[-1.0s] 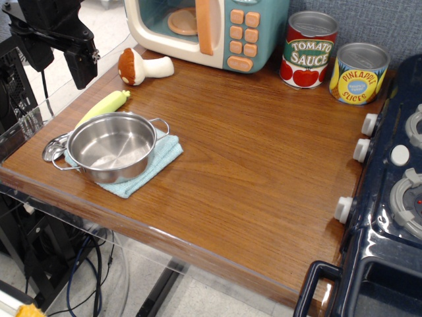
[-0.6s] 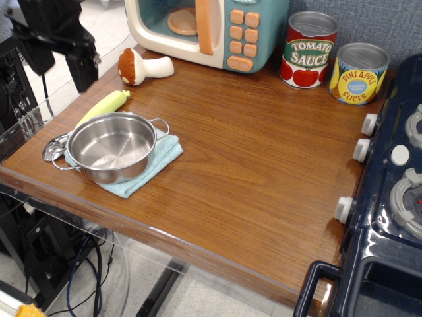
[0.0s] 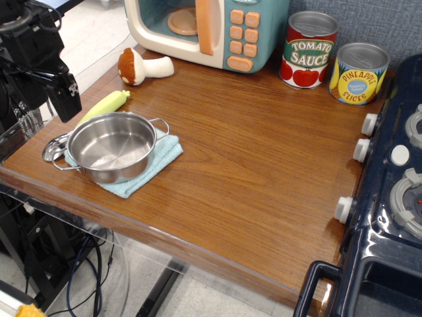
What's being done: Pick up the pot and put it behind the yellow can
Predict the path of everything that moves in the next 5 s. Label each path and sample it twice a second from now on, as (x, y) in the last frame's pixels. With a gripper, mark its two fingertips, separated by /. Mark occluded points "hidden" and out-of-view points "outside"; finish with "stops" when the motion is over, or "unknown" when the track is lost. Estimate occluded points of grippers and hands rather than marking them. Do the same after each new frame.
steel pot with two handles: (112, 147) (112, 147) (112, 147) (124, 133) (137, 120) (149, 106) (197, 105) (255, 108) (312, 110) (320, 115) (316, 118)
black robot gripper: (30, 107)/(67, 120) (50, 121)/(84, 137) (69, 138)/(94, 151) (81, 129)/(100, 138) (94, 119)/(107, 126) (106, 110)/(113, 113) (154, 107)/(161, 110) (210, 106)/(219, 109) (266, 105)/(276, 109) (271, 112)/(285, 116) (253, 113)/(285, 122)

